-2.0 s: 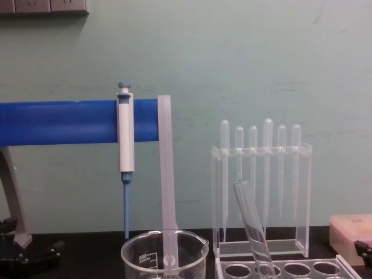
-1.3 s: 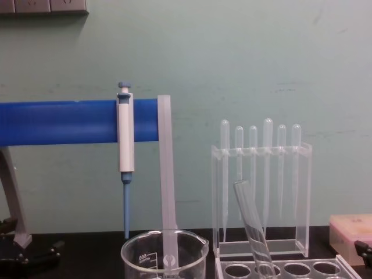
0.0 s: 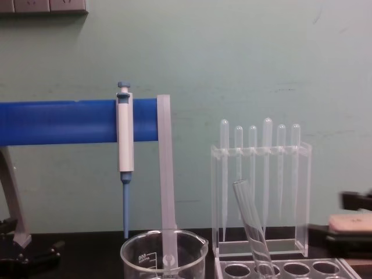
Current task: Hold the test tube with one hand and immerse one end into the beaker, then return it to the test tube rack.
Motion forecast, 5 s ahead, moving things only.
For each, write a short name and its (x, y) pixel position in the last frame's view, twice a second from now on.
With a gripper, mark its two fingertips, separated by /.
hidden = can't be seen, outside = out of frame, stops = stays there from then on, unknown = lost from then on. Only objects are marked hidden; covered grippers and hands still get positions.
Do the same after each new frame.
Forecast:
glass test tube: (260, 251) (260, 251) (260, 251) (262, 237) (264, 224) (268, 196) (272, 168) (276, 139) stops
robot's right gripper: (312, 236)/(343, 201) (237, 212)/(268, 191) (223, 225)/(249, 205) (230, 219)/(242, 210) (240, 177)/(248, 172) (258, 92)/(266, 90) stops

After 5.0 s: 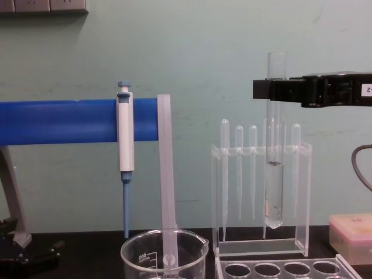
glass test tube: (276, 139) (276, 139) (276, 139) (263, 138) (176, 139) (162, 181) (163, 221) (166, 241) stops
robot's right gripper: (259, 91)/(268, 89) (259, 91)/(268, 89) (259, 91)/(268, 89) (244, 88)/(252, 86) (157, 90)/(168, 88) (144, 133)/(155, 130) (144, 183)/(155, 177) (148, 204)/(159, 197) (151, 202)/(161, 196) stops

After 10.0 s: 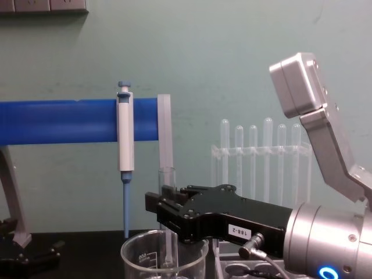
glass test tube: (169, 242) (169, 242) (169, 242) (169, 242) (169, 242) (169, 242) (169, 242) (169, 242) (183, 217) (208, 176) (232, 134)
robot's right gripper: (152, 201)/(162, 195) (152, 201)/(162, 195) (152, 201)/(162, 195) (152, 201)/(162, 195) (152, 201)/(162, 195) (152, 201)/(162, 195) (152, 201)/(162, 195) (152, 201)/(162, 195) (152, 200)/(162, 194) (151, 127)/(162, 123) (209, 66)/(220, 66)

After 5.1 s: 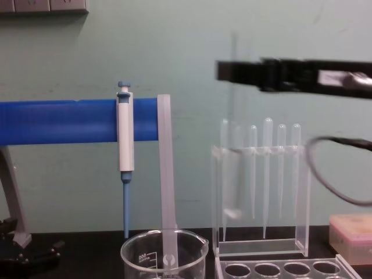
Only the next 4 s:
glass test tube: (237, 126) (273, 178) (273, 202) (269, 218) (265, 236) (261, 249) stops
robot's right gripper: (226, 75)/(236, 73) (263, 134)/(273, 131) (256, 151)/(266, 147) (251, 170)/(261, 165) (244, 199)/(254, 194) (246, 167)/(274, 153) (359, 163)/outside outside outside

